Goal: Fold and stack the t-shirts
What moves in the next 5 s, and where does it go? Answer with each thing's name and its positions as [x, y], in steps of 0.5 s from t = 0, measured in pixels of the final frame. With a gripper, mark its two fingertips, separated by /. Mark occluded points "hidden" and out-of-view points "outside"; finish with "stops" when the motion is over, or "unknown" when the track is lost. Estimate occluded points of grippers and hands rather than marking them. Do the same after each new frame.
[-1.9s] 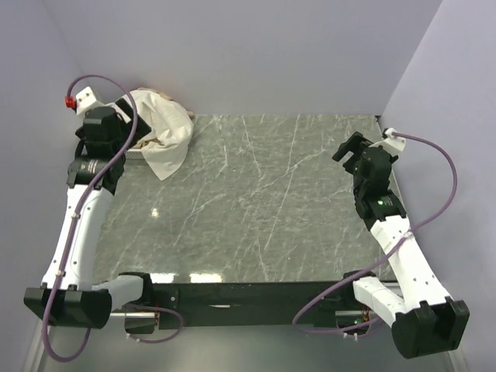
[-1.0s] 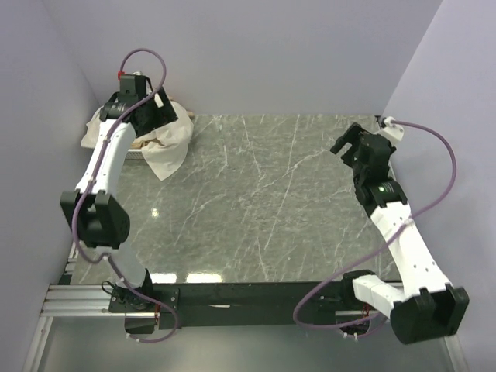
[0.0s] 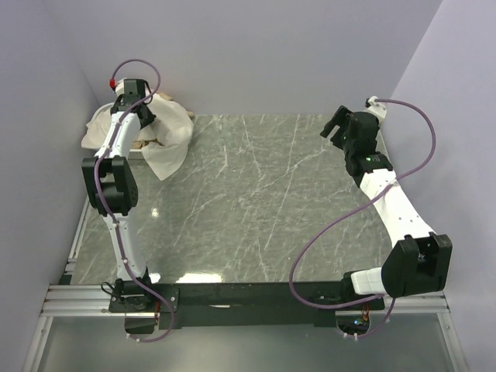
cream t-shirt: [147, 130] [150, 118] [215, 106] [221, 165] [224, 178] [224, 177] [224, 177] [224, 177] [225, 177] [234, 166] [253, 153]
robot's left gripper: [144, 124]/[146, 122] [137, 93]/[137, 93] [196, 55]/[196, 55] [199, 122]/[215, 110] [189, 191]/[209, 181] [185, 207]/[206, 195] [183, 201]/[200, 188] [188, 196]/[202, 187] [196, 189]/[196, 189] [185, 145]/[185, 145] [165, 122]/[165, 122]
robot's right gripper: [328, 125]/[348, 136] [330, 123]/[349, 134] [337, 134]/[357, 145] [339, 151]/[360, 162] [296, 186]/[315, 188] [264, 194]/[281, 193] [249, 189]/[263, 187] [242, 188]/[255, 187] [251, 189]/[251, 189] [306, 137]/[306, 137] [360, 120]/[360, 120]

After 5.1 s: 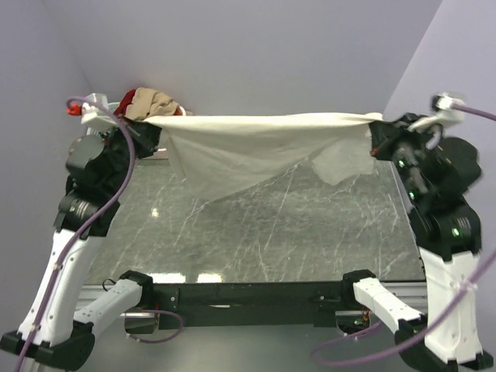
cream t-shirt: [258, 149] [264, 157] [271, 163] stops
robot's left gripper: [160, 121]/[160, 121] [204, 93]/[204, 93] [218, 130]/[240, 126] [190, 183]/[206, 178] [190, 199]/[199, 196] [192, 203]/[199, 201] [191, 200]/[198, 198] [197, 198]/[197, 198] [185, 180]/[185, 180] [187, 179]/[187, 179] [188, 179]/[188, 179]
robot's right gripper: [373, 118]/[373, 118] [367, 127]/[367, 127] [342, 157]/[357, 164] [333, 174]/[345, 181] [332, 173]/[344, 180] [332, 172]/[344, 179] [332, 171]/[343, 178] [332, 173]/[343, 181] [340, 190]/[349, 198] [344, 220]/[353, 227] [349, 221]/[356, 227]

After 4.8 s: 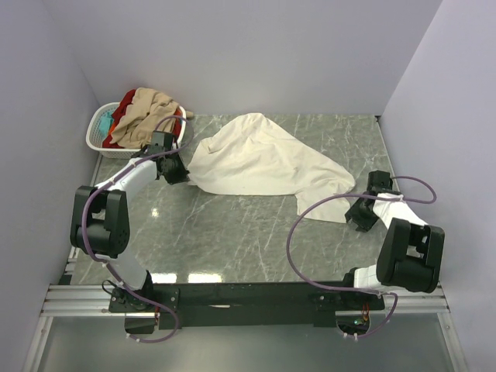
cream t-shirt: [268, 165] [268, 165] [268, 165] [267, 161] [280, 151] [293, 150] [290, 169] [289, 170] [312, 113] [313, 116] [297, 155]
robot's left gripper: [189, 179]/[189, 179] [189, 179]/[189, 179] [189, 179]/[189, 179] [190, 180]/[190, 180] [192, 123]/[192, 123] [163, 91]/[163, 91] [163, 81]/[163, 81] [190, 85]/[190, 85] [177, 69]/[177, 69] [135, 78]/[135, 78] [184, 111]/[185, 110]
robot's right gripper: [349, 222]/[357, 228] [348, 217]/[354, 222] [347, 218]/[347, 218] [350, 200]/[350, 200] [377, 128]/[377, 128] [439, 85]/[439, 85] [478, 42]/[478, 42] [404, 56]/[404, 56] [458, 13]/[458, 13] outside [418, 43]/[418, 43]

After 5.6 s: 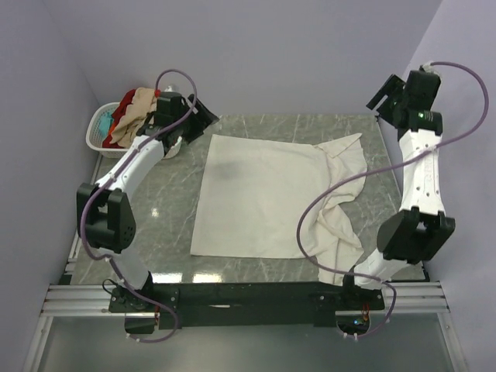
cream t-shirt: [279, 200] [279, 200] [279, 200] [279, 200] [279, 199] [281, 196] [288, 195] [288, 195] [288, 194] [288, 191] [290, 183]
robot's left gripper: [203, 132]/[218, 119] [216, 165]/[232, 153] [220, 180]/[235, 168] [222, 179]/[237, 167] [220, 177]/[235, 165] [218, 169]/[233, 157] [215, 161]/[231, 150] [215, 157]/[232, 147] [219, 173]/[236, 163] [217, 166]/[233, 155] [217, 151]/[231, 140]
robot's right gripper: [371, 103]/[389, 116] [349, 169]/[360, 178] [350, 187]/[359, 194] [350, 194]/[359, 201] [355, 196]/[355, 196] [371, 171]/[371, 171] [378, 157]/[378, 157] [369, 157]/[381, 164] [341, 178]/[351, 186] [337, 178]/[347, 185] [337, 161]/[346, 168]

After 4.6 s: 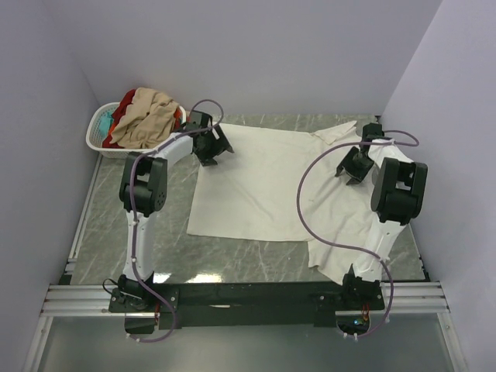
cream t-shirt: [288, 191] [290, 181] [288, 178] [288, 178] [288, 178] [288, 178] [288, 178] [288, 177] [286, 175] [286, 167] [286, 162]
robot's left gripper: [216, 163]/[232, 152] [216, 149]/[230, 138] [214, 142]/[228, 132] [207, 160]/[222, 154] [185, 205]/[194, 202] [185, 215]/[193, 211] [189, 217]/[191, 216] [187, 203]/[187, 203] [181, 192]/[181, 192] [183, 174]/[183, 174] [185, 169]/[185, 169]
robot's right gripper: [337, 176]/[347, 183] [337, 159]/[345, 166] [330, 154]/[339, 161] [336, 139]/[345, 146] [331, 167]/[341, 175] [331, 168]/[341, 175] [331, 168]/[341, 175] [319, 183]/[329, 189] [313, 191]/[323, 197] [313, 171]/[322, 176] [310, 176]/[320, 181]

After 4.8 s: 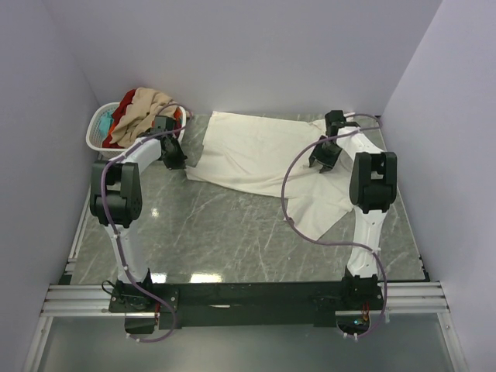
cream t-shirt: [286, 162] [286, 162] [286, 163] [286, 163] [286, 163] [286, 163] [285, 167] [286, 172] [285, 175] stops
robot's left gripper: [185, 167]/[185, 167] [185, 172]/[185, 172] [185, 177]/[185, 177] [186, 176]/[186, 176] [187, 177]/[187, 177] [187, 177]/[187, 177] [186, 183]/[186, 183] [193, 196]/[193, 196] [187, 200]/[187, 200] [186, 207]/[186, 207] [182, 200]/[182, 200]
robot's right gripper: [311, 167]/[319, 172] [312, 198]/[322, 204] [309, 231]/[318, 236] [310, 236]/[318, 241] [311, 239]/[318, 243] [314, 242]/[314, 242] [326, 239]/[326, 239] [335, 243]/[335, 243] [331, 245]/[331, 245] [330, 248]/[330, 248] [330, 244]/[330, 244]

